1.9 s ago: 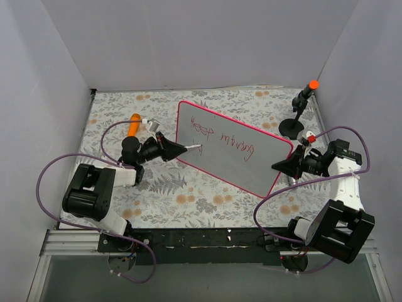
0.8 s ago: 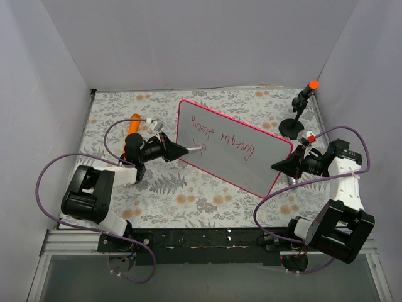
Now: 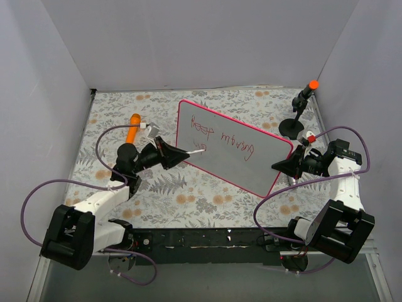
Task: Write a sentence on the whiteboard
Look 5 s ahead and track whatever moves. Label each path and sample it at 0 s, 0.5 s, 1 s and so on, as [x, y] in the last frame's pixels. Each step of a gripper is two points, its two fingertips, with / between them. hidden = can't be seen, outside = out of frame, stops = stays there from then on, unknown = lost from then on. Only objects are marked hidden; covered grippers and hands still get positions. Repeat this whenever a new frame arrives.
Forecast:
white marker pen: [192, 152] [193, 163] [193, 168] [193, 169] [193, 163] [192, 158] [193, 153] stops
robot's left gripper: [188, 153]/[189, 154] [193, 167]/[194, 168] [190, 169]/[191, 170] [190, 170]/[191, 171] [190, 170]/[191, 171] [187, 163]/[188, 163] [191, 152]/[192, 153] [192, 151]/[193, 152] [192, 152]/[194, 152] stops

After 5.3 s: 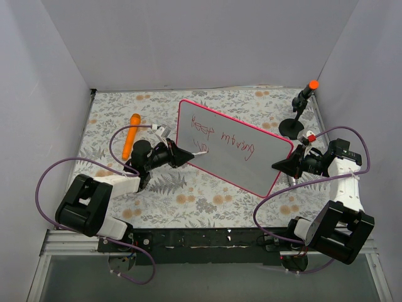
white marker pen: [195, 154] [197, 150] [197, 153] [197, 156] [199, 154] [200, 152] [197, 157] [196, 162] [198, 161] [202, 157] [206, 155]
robot's left gripper: [192, 154]/[193, 155] [194, 151]/[195, 152] [194, 151]/[196, 152] [194, 157]/[195, 158] [197, 152]/[198, 152] [196, 153]/[197, 154] [193, 159]/[194, 160] [193, 163]/[194, 163] [194, 164]/[195, 165] [200, 157]/[201, 158] [203, 154]/[204, 155]

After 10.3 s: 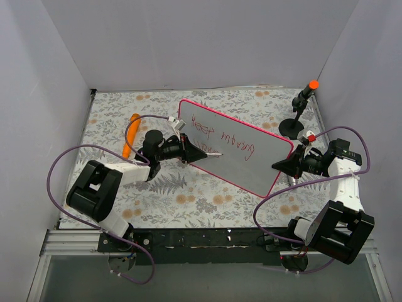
white marker pen: [209, 154] [209, 157] [209, 158] [212, 154] [216, 154] [219, 153] [220, 154] [218, 160] [217, 161] [218, 158] [213, 152]
robot's left gripper: [206, 154]/[207, 155] [206, 156]/[206, 157] [206, 158]/[206, 158] [209, 153]/[210, 154] [212, 153]/[213, 154] [217, 154]/[218, 155] [216, 153]/[217, 154] [215, 158]/[216, 159] [215, 161]/[215, 161] [215, 157]/[216, 158] [210, 151]/[210, 152]

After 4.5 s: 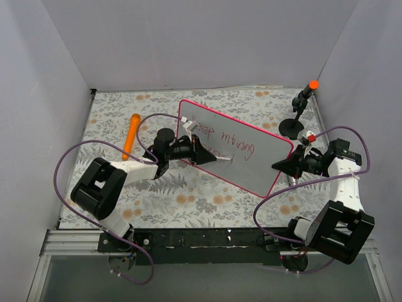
white marker pen: [218, 158] [213, 152] [214, 157] [215, 161] [216, 161] [218, 158] [218, 159] [219, 159] [210, 156] [186, 146] [183, 158]
robot's left gripper: [215, 157]/[216, 157] [209, 151]/[210, 152] [209, 158]/[210, 158] [212, 160]/[213, 161] [213, 159]/[214, 160] [215, 157]/[216, 158] [215, 160]/[215, 161] [218, 165]/[219, 165] [212, 155]/[213, 156] [183, 144]/[184, 146] [180, 159]/[182, 160]

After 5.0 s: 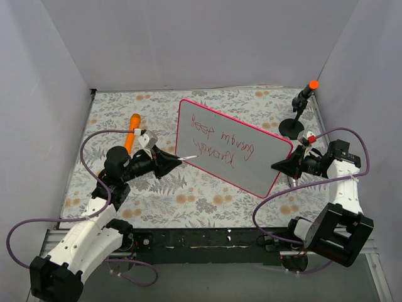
pink-framed whiteboard: [231, 148] [231, 148] [231, 148] [231, 148] [231, 148] [231, 148] [230, 148] [240, 135] [233, 133] [237, 130] [226, 139]
white marker pen: [183, 159] [182, 159] [182, 159] [182, 160] [183, 165] [173, 164] [178, 156] [180, 166] stops
robot's left gripper: [180, 159]/[181, 161] [179, 159]/[180, 161] [179, 159]/[180, 161] [179, 160]/[180, 162] [182, 165]/[182, 166] [170, 166]/[171, 166] [175, 157]/[177, 158] [177, 166]/[178, 167] stops
robot's right gripper: [272, 164]/[272, 164] [272, 164]/[272, 164] [272, 164]/[272, 164] [271, 165]/[271, 165] [271, 165]/[271, 165] [271, 165]/[271, 165] [271, 165]/[271, 165] [281, 143]/[281, 143] [272, 129]/[272, 129] [269, 118]/[269, 118] [266, 141]/[266, 141]

